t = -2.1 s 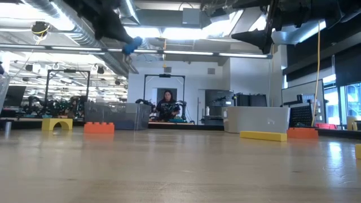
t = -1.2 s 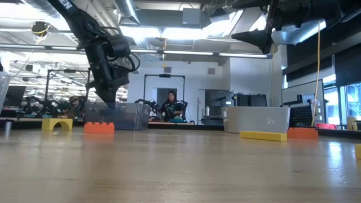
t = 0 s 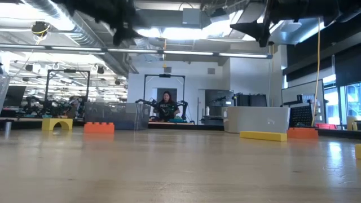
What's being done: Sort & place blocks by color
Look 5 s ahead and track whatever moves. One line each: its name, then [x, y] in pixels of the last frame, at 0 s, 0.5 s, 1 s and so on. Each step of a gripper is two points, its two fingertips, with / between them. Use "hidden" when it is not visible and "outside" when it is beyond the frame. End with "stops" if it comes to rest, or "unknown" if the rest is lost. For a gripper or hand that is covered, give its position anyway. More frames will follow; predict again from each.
long blue block: hidden hidden hidden hidden hidden hidden hidden hidden hidden [201, 31] [164, 25]
robot's left gripper: [148, 34]/[151, 26] outside outside [144, 1]/outside [144, 1]/outside [144, 1]/outside [144, 2]/outside [144, 2]/outside [144, 2]/outside [144, 4]/outside [157, 19]/[157, 6]
robot's right gripper: outside/[230, 26] outside/[230, 18] outside/[229, 18] outside/[265, 14] outside outside outside outside outside [196, 37]/[198, 46] [162, 30]/[165, 38]

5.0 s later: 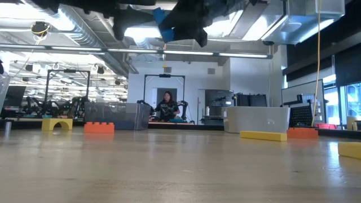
long blue block: [164, 25] [164, 25] [164, 25] [141, 28] [131, 19] [131, 17] [131, 18] [132, 61] [129, 105] [130, 116] [129, 117]
robot's left gripper: [157, 19]/[157, 6] [164, 25]/[164, 10] [164, 22]/[164, 14] [137, 21]/[137, 15] [130, 17]/[130, 8] [130, 16]/[129, 7] [130, 19]/[130, 11] [128, 61]/[132, 59] [134, 101]/[138, 100] [129, 107]/[133, 107] [130, 106]/[134, 106]
robot's right gripper: [162, 30]/[165, 38] [162, 28]/[165, 37] [162, 27]/[164, 36] [229, 64]/[228, 75] [232, 24]/[233, 52] outside/[222, 22] outside/[222, 22] outside/[222, 25] outside/[222, 26] stops

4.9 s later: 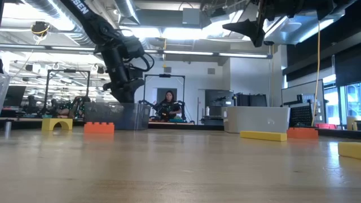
long yellow block: [263, 136] [263, 136] [263, 136] [263, 136] [263, 136] [263, 136] [263, 136] [263, 136] [266, 135] [228, 79] [193, 36]
robot's left gripper: [129, 106]/[133, 106] [129, 105]/[134, 106] [128, 99]/[137, 99] [141, 37]/[148, 26] outside outside outside outside outside outside outside
robot's right gripper: outside/[222, 27] outside/[222, 27] outside/[222, 27] outside/[222, 27] outside/[222, 23] outside/[222, 25] [249, 93]/[261, 99] [263, 133]/[275, 130] [270, 140]/[274, 139] [233, 91]/[236, 95] [194, 33]/[196, 42]

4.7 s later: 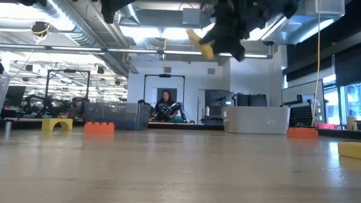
long yellow block: [200, 43] [189, 31] [177, 19] [166, 6] [167, 8] [146, 11] [133, 7] [85, 5] [37, 2] [8, 1] hidden
robot's left gripper: outside outside [165, 12]/outside [170, 10]/outside [170, 7]/outside [149, 8]/outside [137, 3]/outside [138, 4]/outside [80, 35]/[76, 20] outside outside
robot's right gripper: [202, 47]/[204, 55] [192, 29]/[194, 38] [175, 7]/[176, 18] [165, 2]/[166, 14] [166, 4]/[167, 16] [205, 25]/[209, 46] outside/[226, 26] outside/[228, 22] outside/[228, 24] [230, 5]/[229, 31] [230, 6]/[229, 32]

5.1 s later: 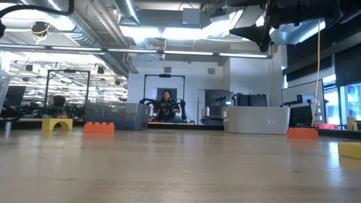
long yellow block: [353, 151] [353, 151] [353, 151] [353, 151] [353, 151] [353, 151] [353, 151] [354, 150] [354, 149] [355, 147] [339, 122]
robot's left gripper: outside outside outside [119, 11]/outside [144, 19]/outside [143, 24]/[143, 4] stops
robot's right gripper: [230, 6]/[229, 32] [230, 7]/[229, 32] [230, 7]/[229, 33] [230, 7]/[229, 32] [230, 6]/[229, 31] [230, 6]/[229, 31] outside/[280, 30] [338, 101]/outside outside outside outside

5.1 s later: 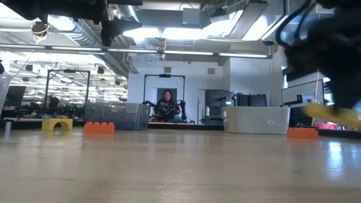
long yellow block: [335, 116] [206, 28] [198, 10] [198, 11] [183, 12] [181, 11] [181, 13] [159, 13] [131, 12] [123, 4] [96, 4]
robot's left gripper: [142, 25]/[143, 5] [142, 25]/[143, 5] [143, 12]/outside [144, 13]/outside [177, 17]/outside [189, 14]/outside [188, 14]/[188, 4] [167, 18]/[167, 9] [137, 16]/[136, 7] [134, 5]/outside [120, 8]/outside
robot's right gripper: [342, 121]/[346, 126] [205, 32]/[206, 44] [196, 9]/[196, 18] [197, 10]/[197, 19] [180, 12]/[180, 21] [179, 10]/[179, 20] [179, 11]/[179, 21] [209, 39]/[212, 57] [231, 29]/[233, 50] outside/[227, 14] outside/[227, 14]

